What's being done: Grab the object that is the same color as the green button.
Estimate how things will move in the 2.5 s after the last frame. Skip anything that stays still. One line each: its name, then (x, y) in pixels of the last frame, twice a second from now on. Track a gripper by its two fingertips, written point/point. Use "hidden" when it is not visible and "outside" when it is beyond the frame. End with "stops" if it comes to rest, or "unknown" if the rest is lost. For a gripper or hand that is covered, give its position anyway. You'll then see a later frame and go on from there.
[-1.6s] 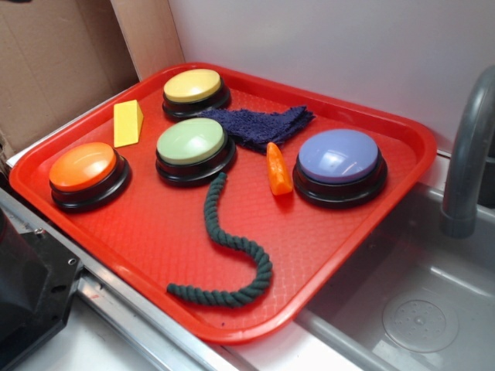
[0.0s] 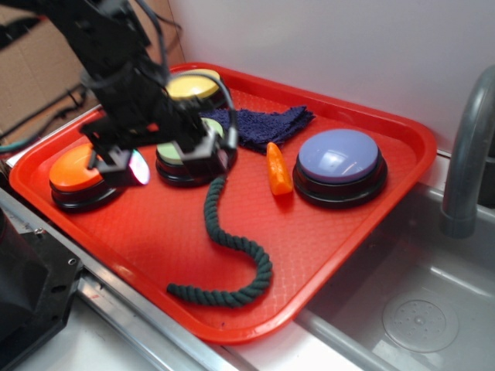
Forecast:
dark green rope: (235, 249) (235, 249) (235, 249) (231, 247) (225, 245) (220, 243)
robot's right gripper: (147, 183)/(211, 173) (181, 216)/(240, 206) (191, 224)/(249, 216) (197, 227)/(247, 224) (209, 227)/(242, 225) (195, 171)/(213, 173)

